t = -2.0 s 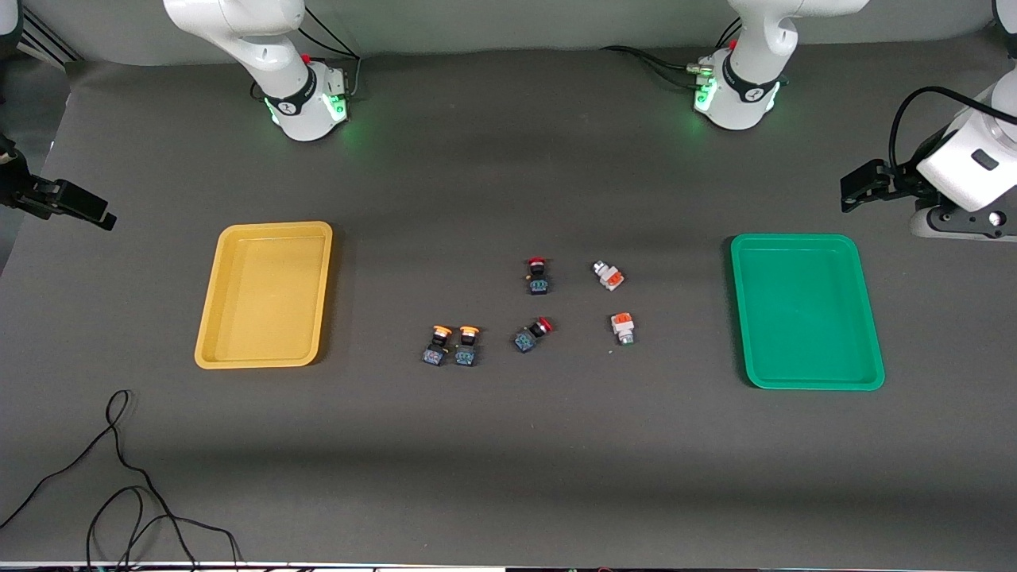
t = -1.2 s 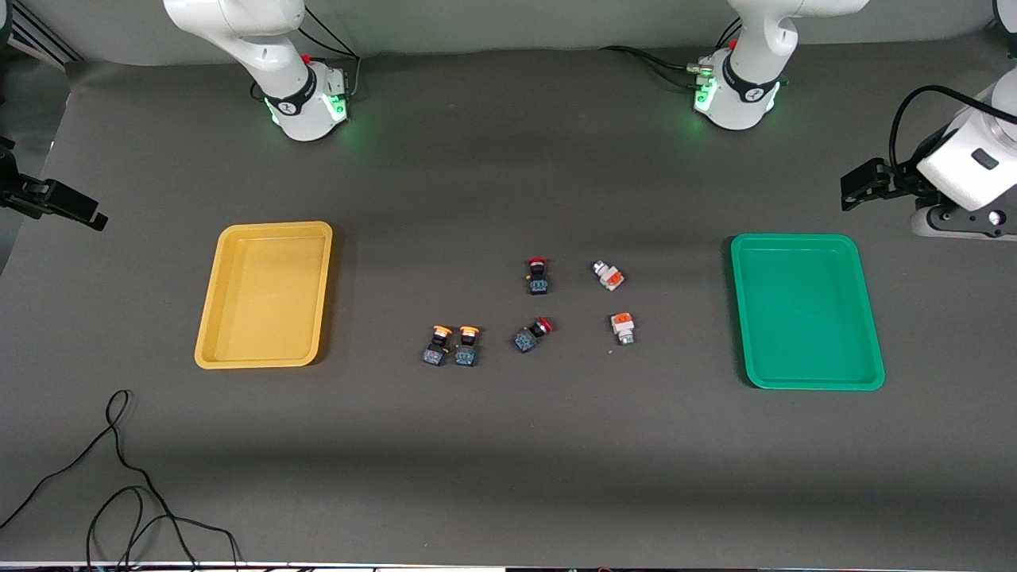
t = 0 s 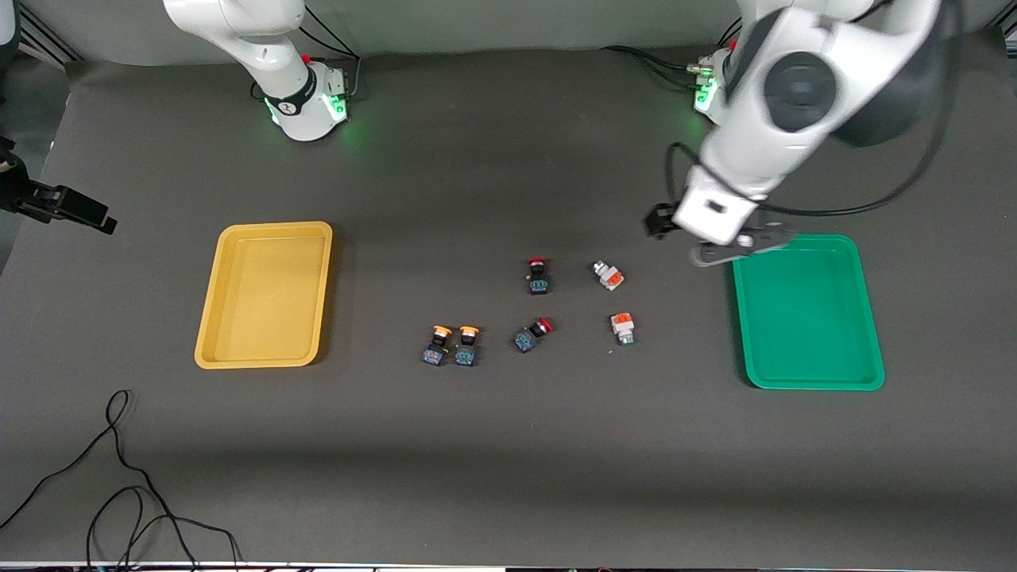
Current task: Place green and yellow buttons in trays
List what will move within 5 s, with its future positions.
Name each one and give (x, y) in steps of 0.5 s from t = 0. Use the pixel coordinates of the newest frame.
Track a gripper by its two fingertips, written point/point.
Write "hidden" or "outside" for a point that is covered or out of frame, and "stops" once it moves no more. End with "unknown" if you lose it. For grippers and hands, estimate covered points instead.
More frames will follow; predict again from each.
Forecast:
white and orange button switch: (607, 275) hidden hidden hidden hidden hidden (620, 288) (696, 281) (759, 288) (769, 302) (774, 312)
robot's left gripper: (660, 234)/(713, 220) (598, 238)/(645, 218) (593, 273)/(635, 253) (597, 282)/(635, 263) (597, 289)/(631, 271) (605, 287)/(622, 278) (616, 297)/(632, 288) (692, 300)/(712, 292) (802, 305)/(824, 300) (780, 323)/(800, 319) (765, 326)/(788, 323)
robot's right gripper: (54, 218)/(111, 229) (63, 221)/(120, 231) (66, 223)/(123, 232) (120, 246)/(175, 256) (209, 288)/(260, 303) (293, 338)/(340, 354) (359, 370)/(401, 384) (385, 369)/(426, 381) (411, 356)/(451, 366) (413, 348)/(452, 358) (409, 347)/(448, 357)

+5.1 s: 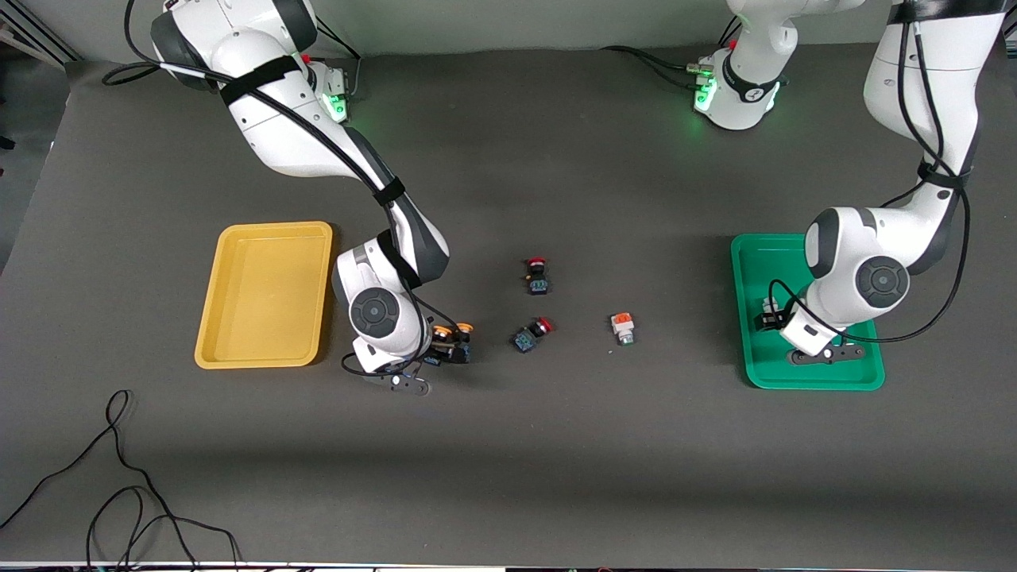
white and orange button switch: (623, 327) (623, 327) (623, 327) hidden hidden hidden hidden hidden hidden (862, 313) (837, 308)
yellow-capped black button: (437, 345) (437, 345) (432, 345) (364, 328) (294, 311) (239, 298) (241, 303) (242, 307) (242, 307) (242, 307) hidden
robot's left gripper: (765, 327)/(793, 323) (798, 326)/(847, 321) (810, 327)/(866, 326) (689, 311)/(742, 309) (607, 312)/(654, 309) (604, 326)/(646, 319) (610, 327)/(635, 320) (623, 327)/(642, 322) (717, 302)/(739, 299) (850, 305)/(873, 304) (829, 304)/(849, 304)
robot's right gripper: (408, 346)/(447, 357) (406, 343)/(445, 354) (412, 342)/(437, 349) (393, 344)/(412, 350) (256, 311)/(277, 313) (235, 300)/(254, 299) (233, 308)/(252, 309) (220, 304)/(259, 305) (200, 288)/(242, 291) (226, 295)/(272, 303) (330, 331)/(375, 345)

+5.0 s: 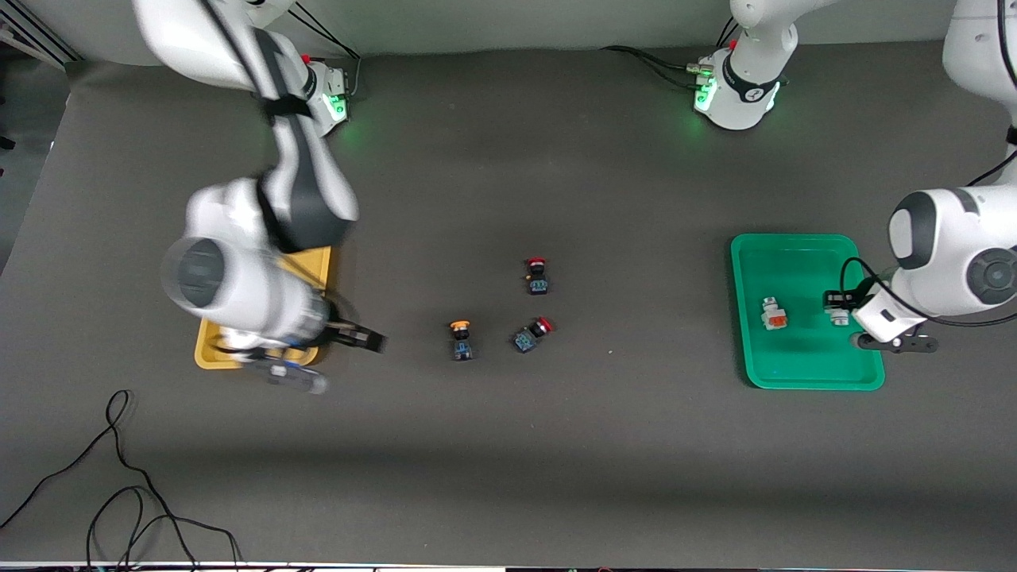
yellow-capped black button: (461, 340) (461, 340) (461, 340) (462, 340) (461, 340) (451, 339) (371, 299) (244, 296) (228, 309) (256, 319) (275, 319)
robot's left gripper: (829, 304)/(849, 304) (819, 309)/(838, 310) (821, 309)/(865, 310) (869, 295)/(923, 294) (913, 257)/(974, 254) (906, 228)/(971, 229) (881, 210)/(951, 213) (858, 209)/(927, 212) stops
robot's right gripper: (330, 331)/(375, 345) (415, 353)/(458, 366) (446, 349)/(487, 359) (448, 345)/(482, 352) (451, 348)/(467, 352) (432, 350)/(447, 355) (354, 309)/(372, 313) (236, 306)/(253, 308) (222, 319)/(238, 319) (250, 328)/(265, 329) (270, 328)/(284, 328)

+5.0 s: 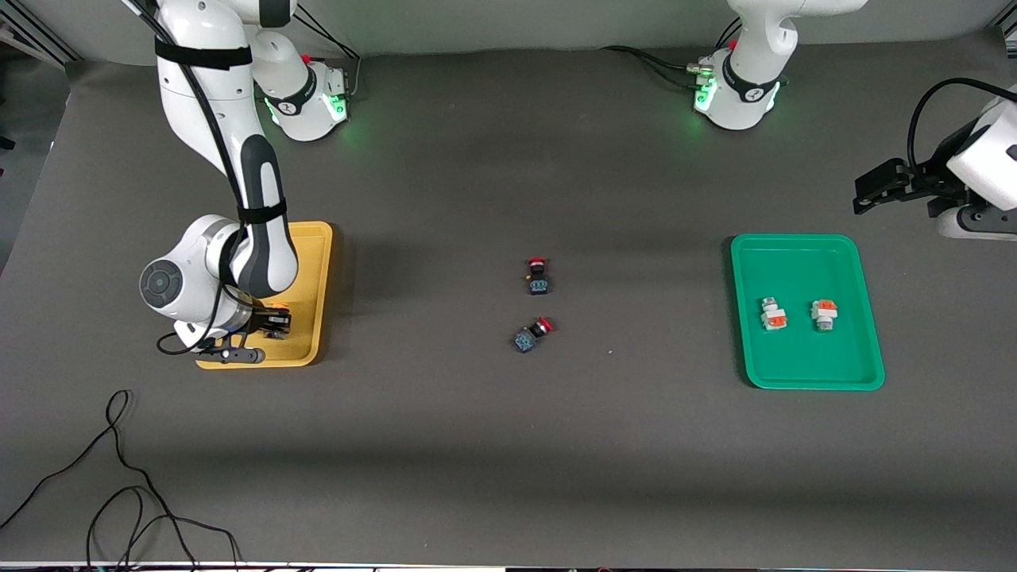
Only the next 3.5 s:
robot's right gripper: (270, 328)/(284, 328) (257, 323)/(288, 325) (184, 298)/(223, 301) (81, 249)/(134, 248) (49, 226)/(106, 226) (53, 225)/(109, 226) (37, 239)/(92, 241) (16, 222)/(73, 222)

